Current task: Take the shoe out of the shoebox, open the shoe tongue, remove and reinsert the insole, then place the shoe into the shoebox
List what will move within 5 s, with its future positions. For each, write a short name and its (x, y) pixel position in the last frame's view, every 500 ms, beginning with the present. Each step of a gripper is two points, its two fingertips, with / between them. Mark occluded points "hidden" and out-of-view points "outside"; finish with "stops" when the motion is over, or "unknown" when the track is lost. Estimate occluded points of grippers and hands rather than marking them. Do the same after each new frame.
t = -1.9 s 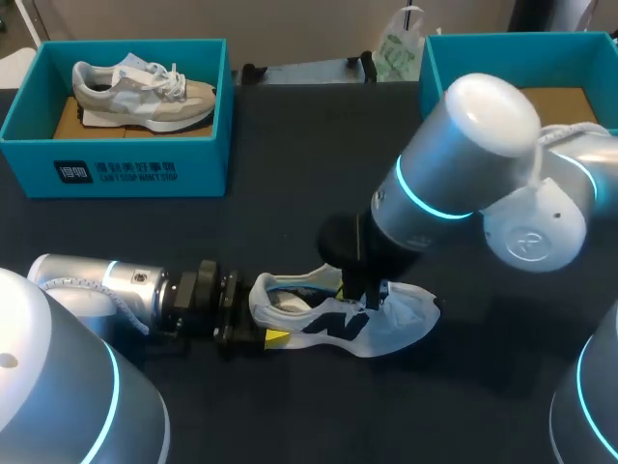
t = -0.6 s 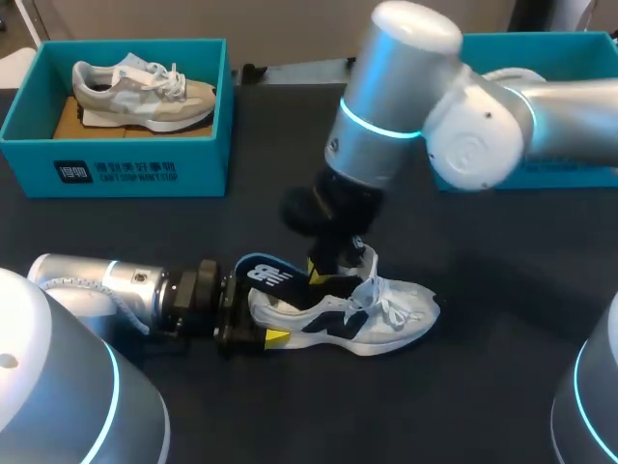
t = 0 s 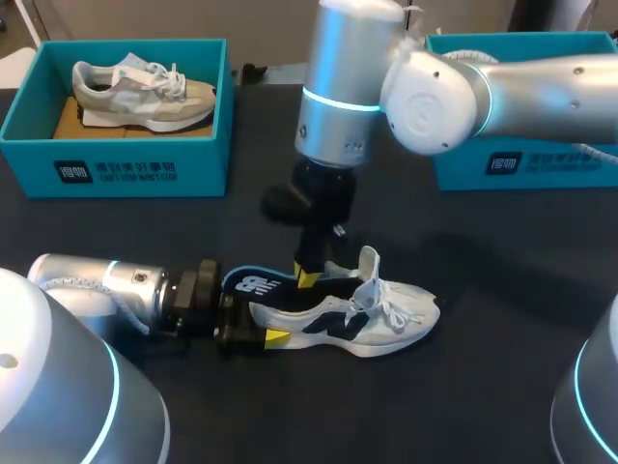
robot's right gripper: (304, 287)/(304, 287) (309, 285)/(298, 272) (317, 286)/(298, 257) (314, 276)/(295, 249) (307, 271)/(296, 256) (304, 279)/(294, 267) (303, 287)/(288, 271) (299, 288)/(281, 273) (292, 294)/(276, 278) (292, 301)/(279, 281) (290, 304)/(281, 287)

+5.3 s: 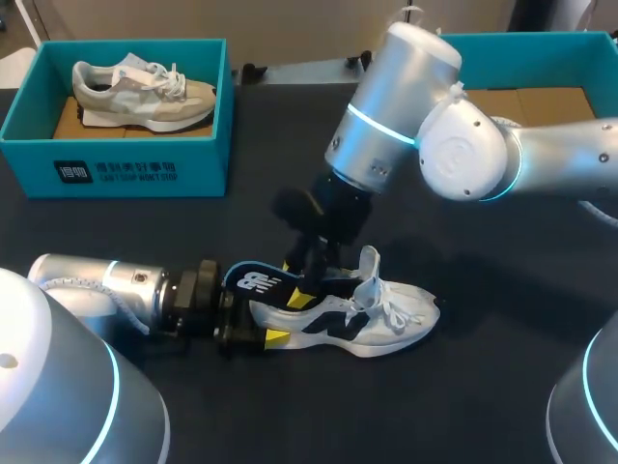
black insole with blue edge: (309, 294) (309, 294) (309, 292) (301, 277) (292, 247) (276, 202) (261, 175) (266, 167) (262, 141) (273, 139) (293, 132)
robot's right gripper: (293, 307)/(286, 289) (289, 305)/(284, 291) (288, 296)/(287, 294) (284, 283)/(283, 282) (269, 241)/(269, 240) (252, 196)/(251, 195) (237, 168)/(236, 167) (242, 162)/(241, 160) (238, 135)/(237, 134) (258, 139)/(258, 138) (270, 123)/(270, 121)

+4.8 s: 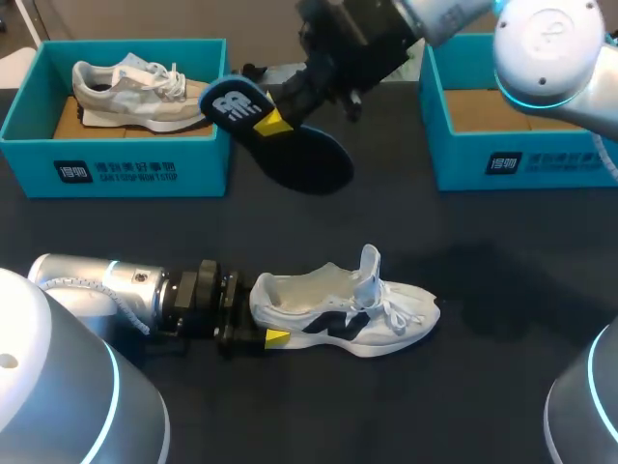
black insole with blue edge: (280, 138) (309, 141) (343, 141) (376, 145) (403, 156) (423, 162) stops
robot's left gripper: (292, 297)/(289, 335) (292, 297)/(289, 335) (292, 297)/(289, 335) (292, 297)/(289, 335) (292, 297)/(289, 335) (292, 297)/(289, 335) (288, 296)/(283, 337) (275, 295)/(269, 337) (270, 295)/(264, 338) (264, 293)/(254, 337) (261, 293)/(250, 336)
robot's right gripper: (258, 131)/(257, 129) (295, 132)/(294, 130) (313, 122)/(312, 121) (362, 139)/(361, 138) (390, 137)/(389, 136) (406, 147)/(405, 145) stops

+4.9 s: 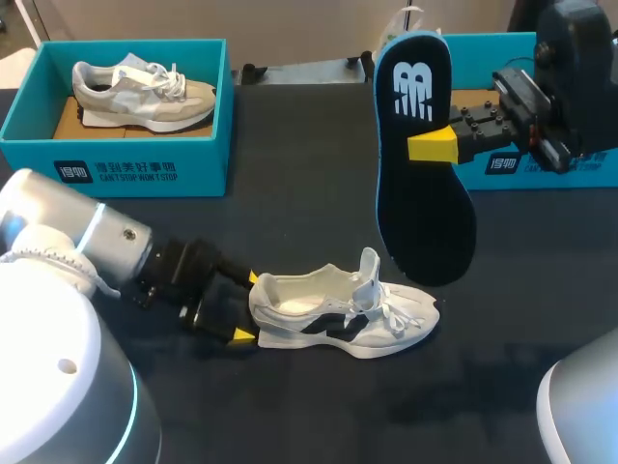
robot's left gripper: (262, 295)/(252, 338) (256, 283)/(247, 325) (254, 280)/(248, 326) (252, 278)/(249, 323) (256, 275)/(251, 321) (263, 274)/(257, 321) (279, 260)/(269, 308) (306, 252)/(297, 297) (325, 258)/(321, 302) (331, 268)/(331, 291) (333, 279)/(333, 282)

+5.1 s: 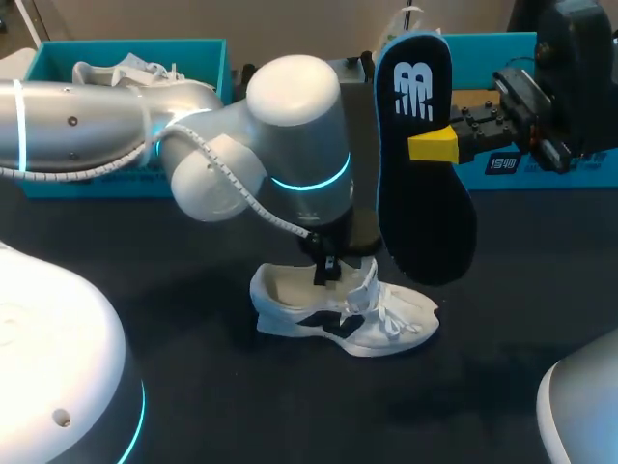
white sneaker with black logo: (344, 308) (324, 300) (313, 302) (306, 329) (300, 334) (309, 335) (319, 334) (321, 331) (324, 325) (328, 320) (330, 316)
robot's left gripper: (335, 279)/(334, 281) (319, 269)/(317, 271) (310, 270)/(308, 272) (312, 291)/(309, 292) (310, 301)/(308, 301) (318, 303)/(316, 303) (335, 306)/(333, 306) (353, 307)/(339, 306) (390, 256)/(341, 270) (376, 207)/(330, 237) (361, 202)/(318, 237)

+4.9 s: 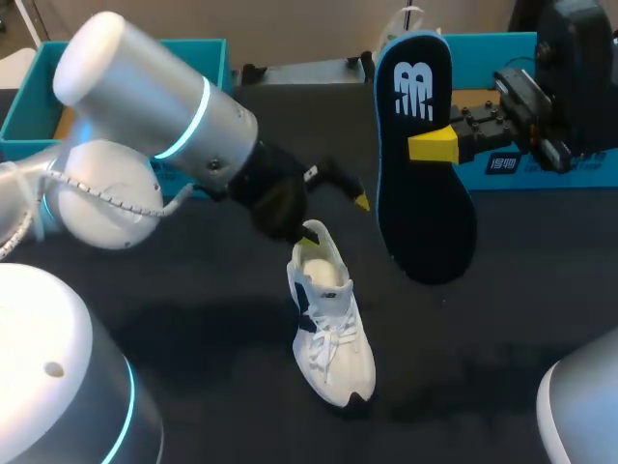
black insole with blue edge: (425, 163) (425, 163) (425, 163) (425, 163) (426, 158) (429, 140) (421, 130) (399, 131) (387, 122) (372, 120) (354, 120)
robot's left gripper: (364, 209)/(319, 241) (345, 178)/(308, 218) (326, 158)/(296, 203) (323, 140)/(299, 184) (299, 118)/(289, 164) (287, 108)/(284, 156) stops
robot's right gripper: (408, 148)/(407, 147) (408, 148)/(407, 147) (408, 148)/(407, 147) (408, 148)/(407, 147) (408, 148)/(407, 147) (421, 116)/(421, 115) (415, 105)/(414, 104) (387, 104)/(386, 105) (378, 91)/(378, 92) (363, 90)/(362, 91) (338, 91)/(338, 93)

